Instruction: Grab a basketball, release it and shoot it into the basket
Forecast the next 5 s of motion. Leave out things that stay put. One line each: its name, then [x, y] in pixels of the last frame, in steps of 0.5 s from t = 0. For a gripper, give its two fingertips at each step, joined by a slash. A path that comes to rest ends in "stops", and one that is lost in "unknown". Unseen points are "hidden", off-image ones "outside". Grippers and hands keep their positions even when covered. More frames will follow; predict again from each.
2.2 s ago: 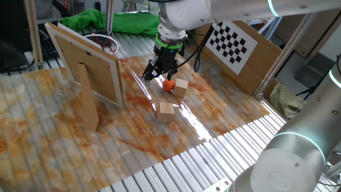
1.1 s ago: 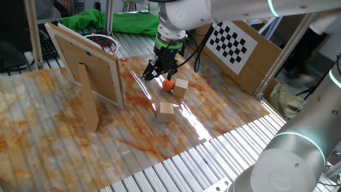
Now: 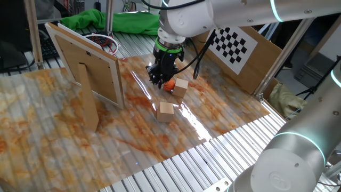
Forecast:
gripper: [154, 89]/[159, 88] [157, 89]/[157, 89] [156, 90]/[156, 90] [157, 91]/[157, 91] [157, 91]/[157, 91] [158, 88]/[158, 88] [158, 86]/[158, 86] [160, 83]/[160, 83] [162, 80]/[165, 83] [161, 76]/[168, 84] [165, 75]/[172, 84]

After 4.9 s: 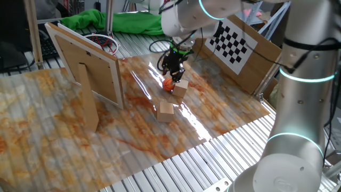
gripper: [165, 75]/[172, 84] [168, 77]/[175, 84] [168, 77]/[175, 84] [168, 77]/[175, 84] [170, 80]/[173, 82] stops

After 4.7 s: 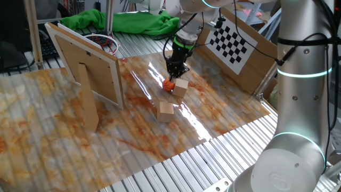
small orange basketball: [168, 85] [168, 85] [168, 85] [168, 85] [168, 85] [168, 85] [168, 84] [168, 82] [166, 79] [161, 77] [154, 76]
gripper: [171, 82]/[171, 82] [169, 80]/[173, 83] [166, 78]/[173, 86] [165, 79]/[171, 87] [164, 79]/[172, 88] [164, 79]/[172, 88] [166, 81]/[172, 87] [165, 80]/[172, 86] [161, 77]/[170, 82] [155, 76]/[166, 79] [147, 76]/[159, 77]

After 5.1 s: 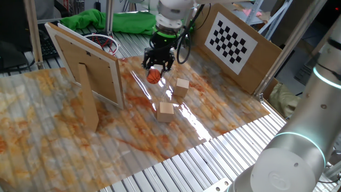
small orange basketball: [153, 76] [151, 76] [150, 76] [150, 76] [150, 76] [149, 76] [150, 76] [145, 75] [140, 73] [137, 73] [137, 73]
gripper: [147, 76]/[159, 77] [143, 76]/[155, 77] [144, 76]/[156, 77] [144, 76]/[155, 76] [143, 76]/[155, 76] [143, 76]/[154, 75] [144, 76]/[155, 76] [142, 77]/[153, 77] [135, 73]/[147, 74] [131, 73]/[143, 73] [130, 73]/[143, 73]

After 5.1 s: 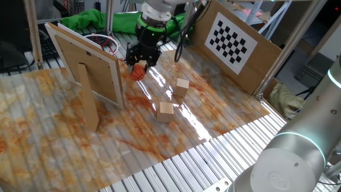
small orange basketball: [137, 73] [137, 73] [137, 73] [139, 67] [132, 56] [122, 47] [112, 44] [110, 45] stops
gripper: [130, 73]/[143, 73] [130, 73]/[143, 73] [130, 73]/[143, 72] [132, 65]/[144, 65] [122, 52]/[136, 53] [112, 47]/[126, 48] [103, 44]/[117, 46] [103, 45]/[118, 46] [104, 46]/[118, 47] [103, 45]/[117, 45] [102, 44]/[116, 45]

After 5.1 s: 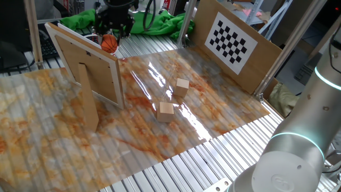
small orange basketball: [109, 44] [101, 39] [99, 38] [97, 37] [97, 38] hidden hidden [175, 28] [173, 31] stops
gripper: [101, 45]/[115, 46] [94, 40]/[108, 41] [92, 38]/[106, 40] [90, 37]/[104, 39] [90, 38]/[104, 40] [89, 39]/[103, 41] [85, 37]/[107, 40] [82, 34]/[110, 39] [82, 35]/[107, 40] [81, 35]/[104, 39] [93, 34]/[101, 34]

